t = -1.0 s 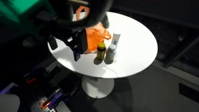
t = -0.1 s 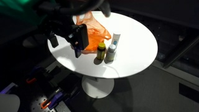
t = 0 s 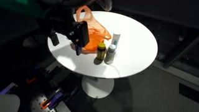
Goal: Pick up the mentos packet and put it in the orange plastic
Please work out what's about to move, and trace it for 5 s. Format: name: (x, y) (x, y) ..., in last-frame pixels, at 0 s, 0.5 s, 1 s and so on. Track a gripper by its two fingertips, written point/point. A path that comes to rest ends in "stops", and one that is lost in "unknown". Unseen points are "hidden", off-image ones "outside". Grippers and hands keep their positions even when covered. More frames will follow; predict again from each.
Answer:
black two-finger gripper: (56, 45)/(78, 55) (62, 30)/(83, 36) (62, 21)/(78, 25) (62, 21)/(77, 24) (61, 22)/(76, 25) (60, 26)/(74, 28) (60, 27)/(73, 30) (63, 27)/(76, 29) (63, 27)/(75, 29) (65, 29)/(75, 31) (67, 32)/(75, 33)

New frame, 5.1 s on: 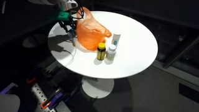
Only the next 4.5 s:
blue mentos packet: (72, 33) (70, 29) (70, 16) (76, 5) (82, 4) (89, 9) (88, 22) (88, 27) (85, 40) (85, 40)
black two-finger gripper: (68, 32)/(75, 34) (67, 27)/(72, 29) (68, 15)/(72, 16) outside outside (86, 6)/(90, 8) (85, 19)/(89, 22) (83, 22)/(89, 24) (75, 24)/(87, 27) (69, 19)/(81, 21)

